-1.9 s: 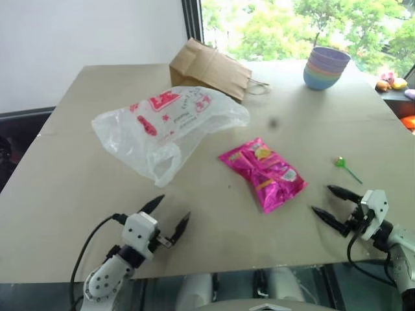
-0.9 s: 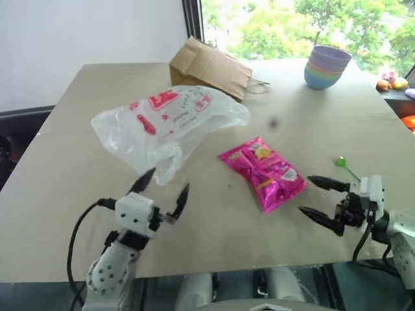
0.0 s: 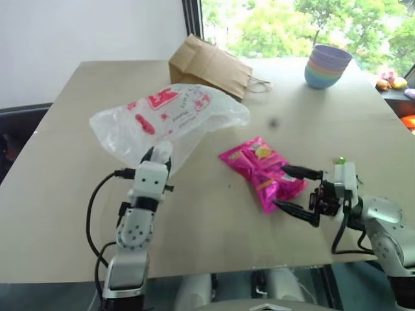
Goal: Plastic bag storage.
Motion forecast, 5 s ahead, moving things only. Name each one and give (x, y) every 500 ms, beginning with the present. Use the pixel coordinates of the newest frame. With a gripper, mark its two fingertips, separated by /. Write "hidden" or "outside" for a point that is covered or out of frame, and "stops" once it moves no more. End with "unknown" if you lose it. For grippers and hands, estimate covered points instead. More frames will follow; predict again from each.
white plastic bag with red print: (164, 124) (165, 129) (164, 130) (164, 130) (167, 130) (167, 130) (167, 133) (170, 135) (208, 115) (248, 111) (259, 114)
pink snack packet: (265, 174) (265, 174) (255, 175) (240, 176) (232, 172) (235, 165) (224, 154) (203, 131) (224, 103) (253, 104) (263, 116)
left gripper: (154, 146)/(171, 157) (147, 164)/(157, 164) (148, 170)/(158, 168) (144, 168)/(155, 165) (145, 167)/(159, 161) (140, 163)/(151, 158) (149, 168)/(158, 162) (172, 174)/(183, 168) (180, 166)/(190, 161) (183, 138)/(189, 135) (190, 119)/(195, 117)
right gripper: (272, 201)/(280, 168) (278, 169)/(292, 155) (264, 171)/(275, 168) (252, 178)/(258, 177) (244, 170)/(249, 170) (247, 162)/(253, 163) (235, 151)/(240, 151) (210, 131)/(215, 131) (232, 110)/(237, 108) (251, 115)/(267, 107) (268, 153)/(289, 137)

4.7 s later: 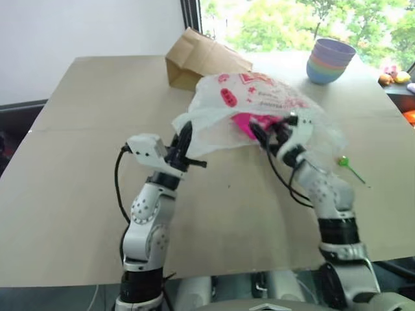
white plastic bag with red print: (259, 117) (259, 113) (262, 117) (261, 118) (259, 119) (261, 118) (258, 113) (259, 117) (261, 121) (265, 122) (256, 81)
pink snack packet: (259, 112) (266, 119) (268, 123) (268, 123) (268, 123) (270, 122) (265, 122) (267, 124) (270, 126) (272, 125) (265, 94)
green lollipop: (347, 168) hidden (347, 168) (347, 166) (348, 163) (270, 157) hidden hidden hidden hidden hidden
left gripper: (186, 124)/(191, 121) (193, 116)/(198, 114) (199, 123)/(205, 122) (199, 126)/(204, 125) (195, 127)/(200, 126) (200, 126)/(206, 125) (200, 126)/(206, 124) (204, 128)/(209, 128) (206, 130)/(211, 130) (206, 129)/(211, 128) outside
right gripper: (250, 123)/(274, 111) (280, 172)/(299, 154) (343, 169)/(369, 162) (342, 168)/(358, 164) (346, 165)/(350, 163) (270, 162)/(273, 159) (247, 102)/(254, 98) (270, 149)/(283, 125) (315, 161)/(333, 153) (325, 168)/(334, 165) outside

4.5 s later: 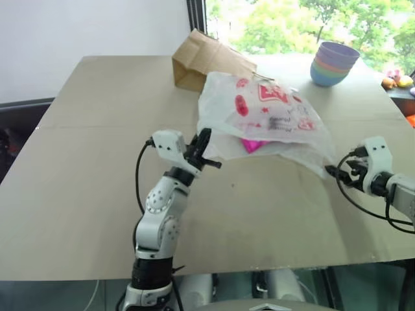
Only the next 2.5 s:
white plastic bag with red print: (265, 122) (256, 81) (248, 39) (246, 50) (240, 98) (236, 136)
pink snack packet: (272, 125) (265, 94) (259, 63) (253, 73) (248, 103) (245, 126)
left gripper: (206, 129)/(211, 128) outside outside outside outside (168, 195)/(196, 203)
right gripper: (325, 168)/(334, 165) outside outside outside outside (303, 209)/(320, 189)

